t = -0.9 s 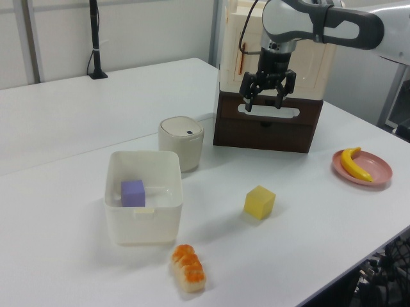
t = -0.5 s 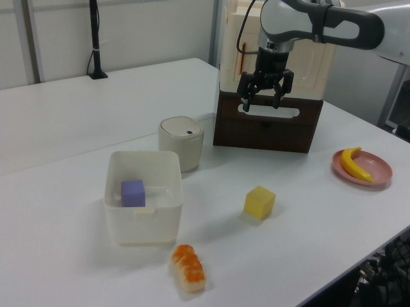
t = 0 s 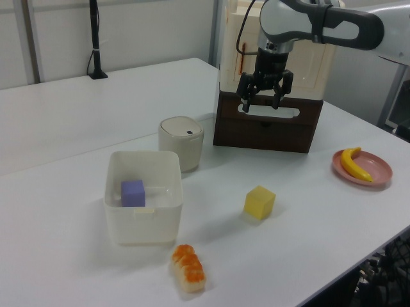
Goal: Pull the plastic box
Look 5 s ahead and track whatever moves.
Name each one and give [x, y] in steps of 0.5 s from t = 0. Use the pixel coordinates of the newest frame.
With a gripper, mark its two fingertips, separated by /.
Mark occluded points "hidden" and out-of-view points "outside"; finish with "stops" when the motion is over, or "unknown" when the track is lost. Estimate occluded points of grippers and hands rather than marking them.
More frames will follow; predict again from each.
white plastic box: [143, 197] [143, 197] [143, 197] [143, 197] [143, 197] [143, 197] [148, 197] [158, 196] [170, 194] [175, 193] [175, 193]
purple cube: [133, 194] [133, 194] [133, 194] [133, 194] [133, 194] [133, 194] [136, 194] [146, 194] [158, 192] [163, 191] [163, 191]
gripper: [274, 108]/[247, 111] [272, 106]/[245, 109] [246, 103]/[223, 109] [195, 128]/[184, 143] [174, 151]/[172, 171] [171, 169]/[172, 191] [176, 174]/[178, 195] [186, 179]/[188, 199] [201, 170]/[203, 190] [204, 153]/[199, 172] [203, 127]/[179, 137]

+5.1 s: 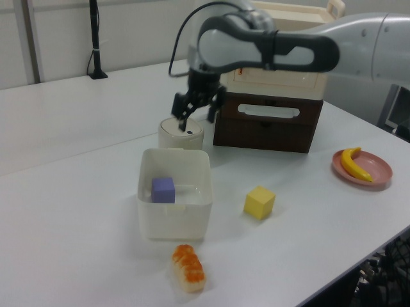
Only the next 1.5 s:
gripper: [209, 123]/[183, 131] [295, 78]/[265, 78] [296, 95]/[266, 95] [279, 99]/[250, 102]

